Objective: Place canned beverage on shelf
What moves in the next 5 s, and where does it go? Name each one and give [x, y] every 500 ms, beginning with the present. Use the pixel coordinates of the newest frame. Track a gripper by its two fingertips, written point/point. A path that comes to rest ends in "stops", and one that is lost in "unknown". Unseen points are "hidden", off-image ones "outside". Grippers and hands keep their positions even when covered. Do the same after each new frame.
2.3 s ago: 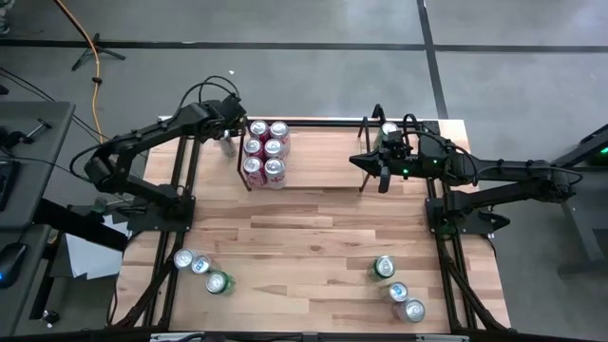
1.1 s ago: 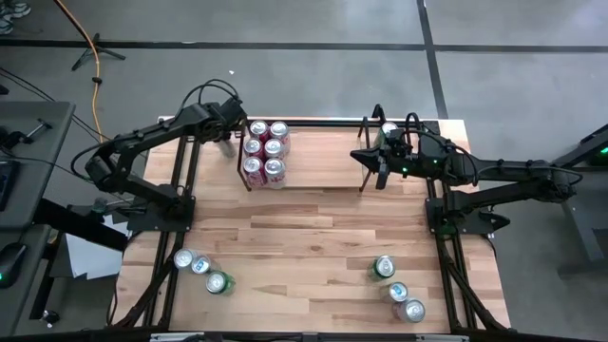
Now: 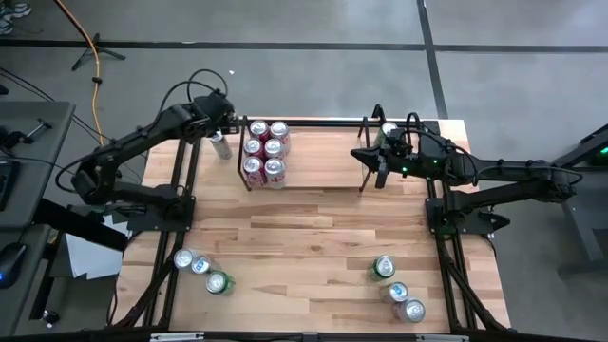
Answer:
slim blue and silver can: [220, 145] [220, 145] [220, 145] [220, 145] [219, 145] [213, 132] [235, 139] [274, 164] [290, 192] [297, 202] [304, 212]
robot's left gripper: [207, 125]/[221, 124] [205, 136]/[222, 134] [202, 136]/[219, 133] [204, 138]/[220, 135] [209, 139]/[220, 137] [200, 128]/[209, 127] [204, 107]/[212, 108] [267, 160]/[266, 171] [287, 181]/[283, 194] [294, 201]/[288, 209] [299, 207]/[292, 212]
robot's right gripper: [351, 152]/[351, 152] [351, 152]/[351, 152] [351, 152]/[351, 152] [351, 152]/[351, 152] [351, 152]/[351, 152] [351, 152]/[351, 152] [351, 148]/[351, 148] [350, 147]/[350, 146] [321, 194]/[317, 175] [305, 210]/[295, 193] [308, 231]/[295, 218]

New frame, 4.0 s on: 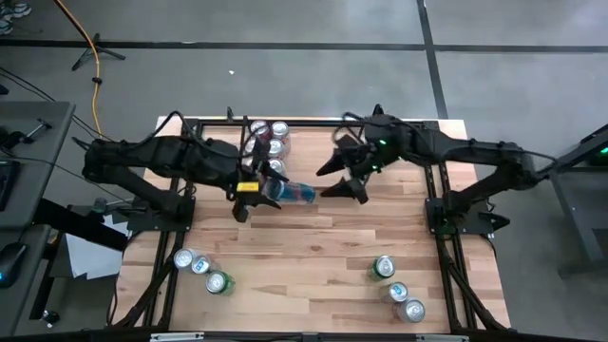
slim blue and silver can: [290, 192] [297, 202] [304, 212] [311, 219] [318, 211] [333, 201] [326, 198] [320, 195] [314, 191] [311, 190] [311, 185]
robot's left gripper: [287, 181]/[283, 194] [294, 201]/[288, 209] [299, 207]/[292, 212] [300, 198]/[294, 203] [301, 192]/[294, 202] [265, 183]/[262, 199] [264, 185]/[268, 199] [289, 175]/[293, 189] [306, 174]/[309, 188] [317, 171]/[320, 184] [305, 163]/[308, 172]
robot's right gripper: [321, 194]/[317, 175] [305, 210]/[295, 193] [308, 231]/[295, 218] [305, 236]/[295, 222] [304, 227]/[297, 219] [329, 217]/[323, 209] [348, 230]/[344, 222] [306, 201]/[306, 189] [300, 199]/[301, 186] [300, 201]/[300, 188] [306, 193]/[306, 177]

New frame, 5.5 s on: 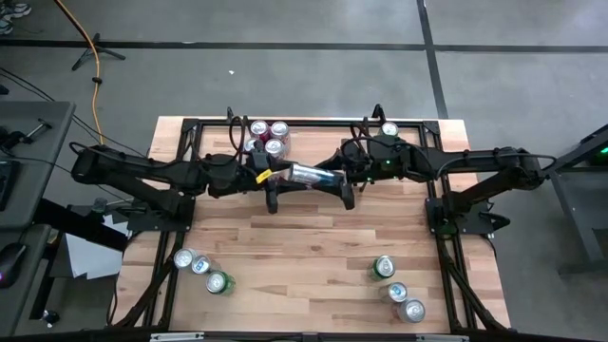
slim blue and silver can: [311, 176] [304, 173] [297, 170] stops
robot's left gripper: [298, 163]/[301, 172] [279, 151]/[283, 160] [292, 148]/[296, 157] [293, 153]/[296, 161] [291, 154]/[294, 162] [290, 155]/[294, 166] [293, 148]/[298, 161] [281, 131]/[285, 144] [259, 161]/[260, 167] [256, 156]/[257, 161] [256, 156]/[257, 161]
robot's right gripper: [313, 187]/[314, 171] [321, 186]/[321, 170] [333, 172]/[338, 157] [333, 172]/[338, 156] [333, 172]/[338, 156] [333, 170]/[339, 155] [333, 170]/[339, 155] [333, 171]/[338, 155] [333, 171]/[338, 156] [331, 179]/[334, 164] [378, 259]/[386, 252]

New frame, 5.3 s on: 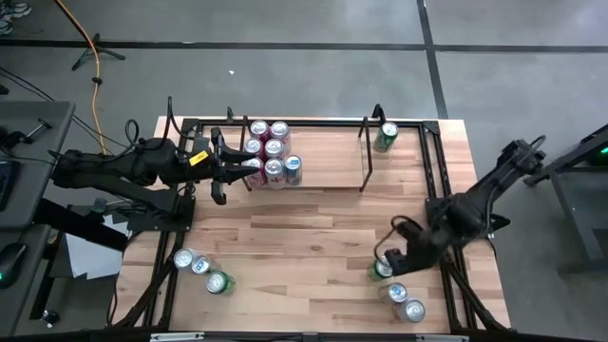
slim blue and silver can: [394, 293] [393, 294] [394, 295] [398, 292] [403, 288] [408, 290] [335, 237] [305, 203] [280, 208] [269, 211] [266, 206]
robot's left gripper: [256, 156]/[257, 162] [256, 156]/[257, 162] [256, 157]/[257, 162] [256, 156]/[257, 162] [255, 154]/[256, 160] [252, 140]/[255, 153] [279, 167]/[277, 180] [283, 188]/[279, 195] [277, 199]/[275, 204] [273, 230]/[268, 230] [272, 226]/[268, 226]
robot's right gripper: [395, 275]/[410, 272] [388, 293]/[405, 289] [389, 296]/[405, 291] [395, 288]/[410, 282] [402, 286]/[414, 278] [412, 282]/[419, 274] [352, 239]/[353, 227] [322, 208]/[317, 192] [303, 209]/[295, 192] [293, 210]/[284, 193] [292, 209]/[283, 191]

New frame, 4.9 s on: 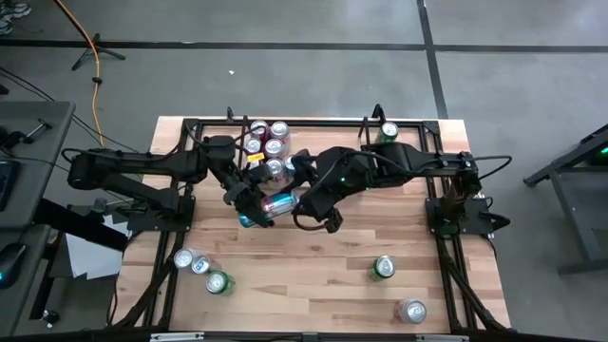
slim blue and silver can: [267, 209] [260, 194] [246, 169] [246, 177] [271, 190] [274, 193] [282, 194] [286, 194] [293, 189] [306, 175] [319, 161]
robot's left gripper: [272, 227]/[268, 226] [265, 211]/[262, 212] [257, 178]/[254, 185] [267, 186]/[258, 193] [290, 202]/[280, 209] [296, 197]/[287, 204] [299, 205]/[292, 211] [300, 207]/[295, 213] [301, 208]/[294, 215] [291, 187]/[281, 192] [266, 141]/[258, 153]
robot's right gripper: [292, 209]/[283, 192] [309, 197]/[303, 175] [324, 200]/[322, 182] [297, 178]/[292, 164] [290, 186]/[278, 171] [288, 190]/[276, 175] [296, 197]/[287, 180] [300, 200]/[292, 183] [301, 200]/[295, 186] [341, 198]/[337, 183] [329, 176]/[328, 162]

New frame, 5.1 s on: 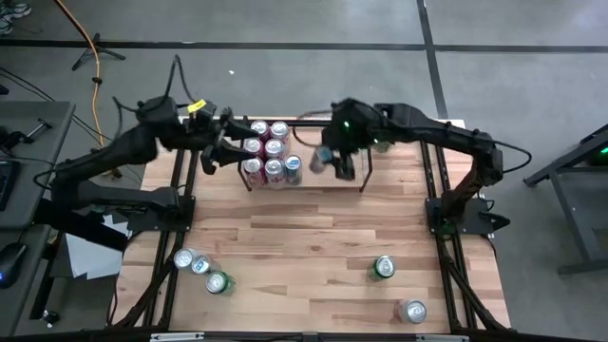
slim blue and silver can: [321, 159] [312, 156] [309, 156] [307, 157] [307, 157] [308, 158] [308, 158] [308, 158] [308, 158] [300, 156] [294, 156]
robot's left gripper: [259, 136]/[255, 150] [249, 129]/[250, 145] stops
robot's right gripper: [324, 163]/[324, 148] [313, 157]/[314, 144] [308, 161]/[309, 148] [307, 160]/[308, 147] [307, 160]/[308, 147] [310, 162]/[312, 142] [320, 150]/[325, 130] [328, 161]/[331, 151] [319, 152]/[319, 152] [310, 148]/[310, 148] [302, 145]/[302, 145]

